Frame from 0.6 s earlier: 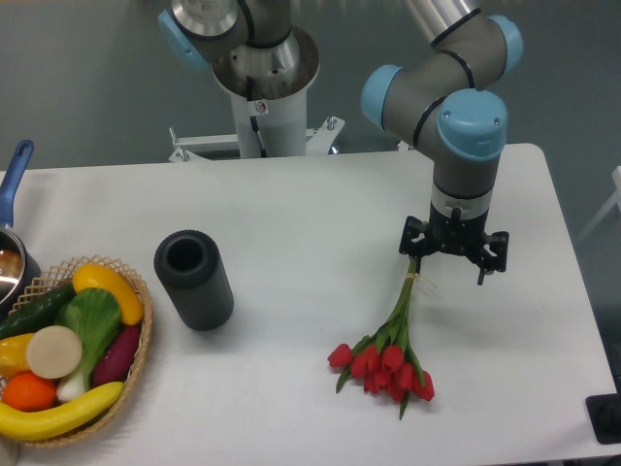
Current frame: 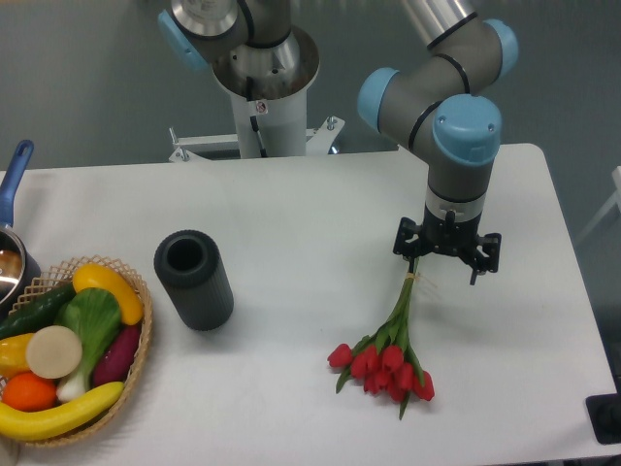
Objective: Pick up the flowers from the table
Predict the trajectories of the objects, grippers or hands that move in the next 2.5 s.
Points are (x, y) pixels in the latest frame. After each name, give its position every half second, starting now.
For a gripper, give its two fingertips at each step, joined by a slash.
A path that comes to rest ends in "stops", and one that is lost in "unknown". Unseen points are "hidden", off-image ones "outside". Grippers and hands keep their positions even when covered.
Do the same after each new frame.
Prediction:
gripper: (471, 279)/(415, 268) (457, 282)/(404, 272) (436, 293)/(386, 280) (433, 304)/(384, 290) (398, 304)/(398, 304) (408, 300)/(408, 300)

